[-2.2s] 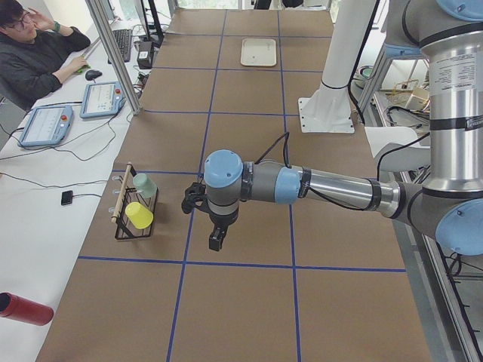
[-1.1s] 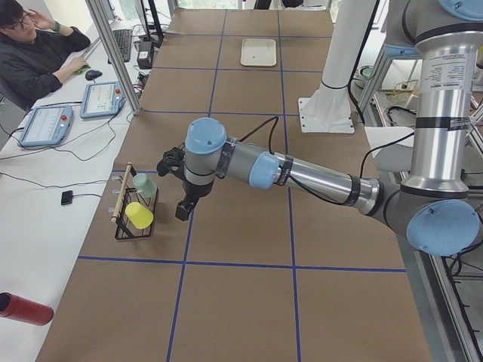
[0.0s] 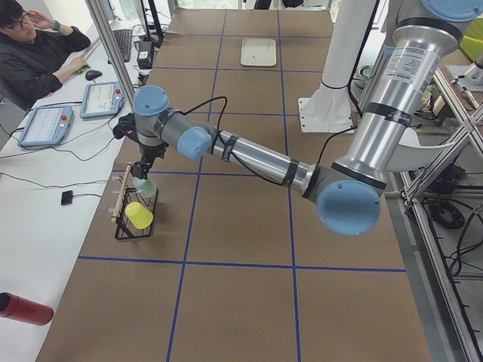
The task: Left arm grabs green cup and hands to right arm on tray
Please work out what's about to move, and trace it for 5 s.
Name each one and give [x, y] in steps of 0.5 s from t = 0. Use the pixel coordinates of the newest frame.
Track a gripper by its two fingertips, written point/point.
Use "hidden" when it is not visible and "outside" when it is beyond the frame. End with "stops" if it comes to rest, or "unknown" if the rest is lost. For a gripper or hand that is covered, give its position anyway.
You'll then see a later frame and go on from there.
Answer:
robot's left gripper: [144, 177]/[159, 158] [127, 177]/[141, 158] [132, 180]/[144, 162] [134, 187]/[145, 169] [135, 187]/[145, 169] [135, 186]/[146, 168] [136, 188]/[147, 171] [139, 188]/[149, 171] [136, 188]/[147, 172] stops

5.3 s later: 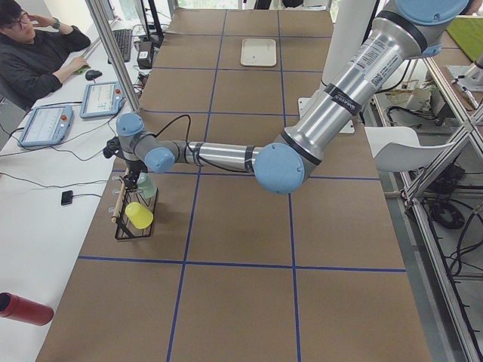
pale green cup: [145, 185] [145, 185] [145, 186] [146, 186] [146, 186] [146, 183] [145, 180] [138, 175] [140, 157] [158, 122] [177, 87]
robot's left gripper: [135, 187]/[145, 173] [133, 188]/[143, 174] [132, 189]/[142, 176] [133, 190]/[144, 176] [135, 191]/[145, 177] [136, 187]/[144, 176] [136, 182]/[145, 171] [127, 177]/[136, 165] [124, 168]/[133, 154] [140, 132]/[147, 117] [167, 89]/[173, 74]
robot's right gripper: [244, 5]/outside [244, 5]/outside [244, 5]/outside [244, 5]/outside [244, 5]/outside [244, 5]/outside [244, 5]/outside [244, 5]/outside [244, 5]/outside [241, 3]/outside outside

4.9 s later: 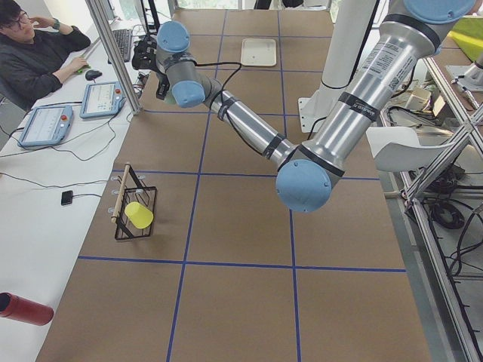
pale green cup: [172, 94] [185, 77] hidden hidden hidden hidden hidden hidden hidden hidden hidden
robot's left gripper: [162, 96]/[168, 81] [184, 69]/[188, 53] [202, 52]/[204, 35] [209, 44]/[210, 27] [213, 44]/[214, 26] [224, 34]/[223, 16] [230, 21]/[228, 3] [234, 20]/[231, 2] [241, 23]/[237, 6] stops
robot's right gripper: outside outside outside outside outside outside/[213, 6] outside/[227, 13] outside/[240, 14] stops

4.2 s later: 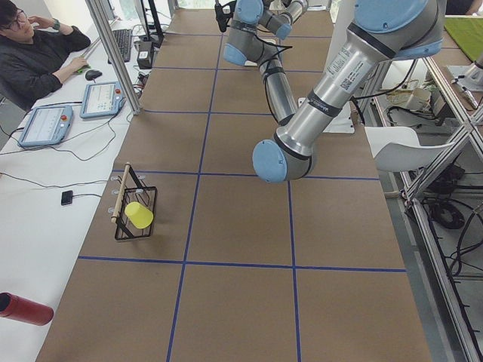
robot's left gripper: [242, 24]/[239, 6] [243, 23]/[240, 5] [244, 22]/[241, 5] [245, 22]/[242, 4] [245, 22]/[242, 4] [244, 22]/outside [242, 21]/outside [236, 25]/[232, 0] [222, 39]/[221, 13] [207, 60]/[210, 38] [185, 84]/[194, 67]
robot's right gripper: outside/[242, 11] outside/[242, 12] outside/[243, 13] outside/[244, 9] outside/[245, 7] [246, 3]/[246, 4] [245, 3]/[245, 4] [236, 1]/[236, 2] [216, 8]/[216, 8] [204, 6]/[204, 7] outside

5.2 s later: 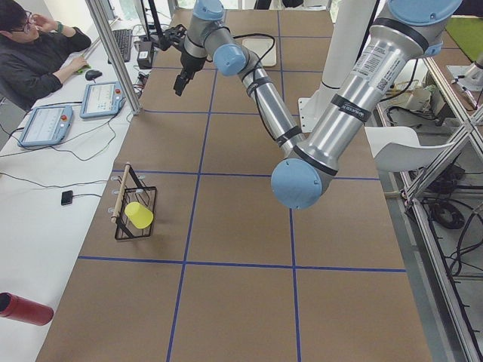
pale green cup: hidden hidden hidden [241, 13] [254, 28] [256, 35] [257, 41] [257, 46] stops
robot's left gripper: [178, 95]/[189, 80] [162, 137]/[179, 124] [179, 192]/[194, 172] [194, 223]/[205, 199] [205, 226]/[214, 201] stops
robot's right gripper: outside outside [228, 2]/[228, 1] [243, 16]/[243, 15] [254, 32]/[254, 31] [258, 43]/[258, 43] [257, 48]/[257, 47] [255, 49]/[254, 44] [250, 38]/[250, 32] [241, 20]/[239, 12] [245, 8]/[242, 1]

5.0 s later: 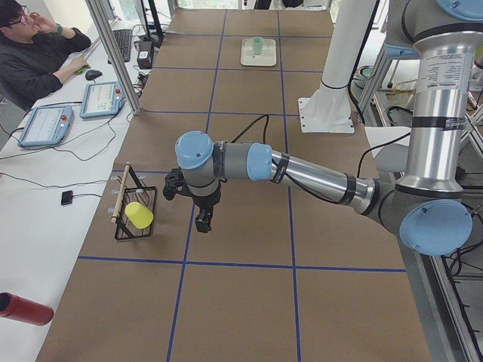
robot's left gripper: [208, 229]/[216, 203] [213, 238]/[219, 212] [215, 244]/[220, 217] [223, 266]/[230, 238] [227, 268]/[233, 241] stops

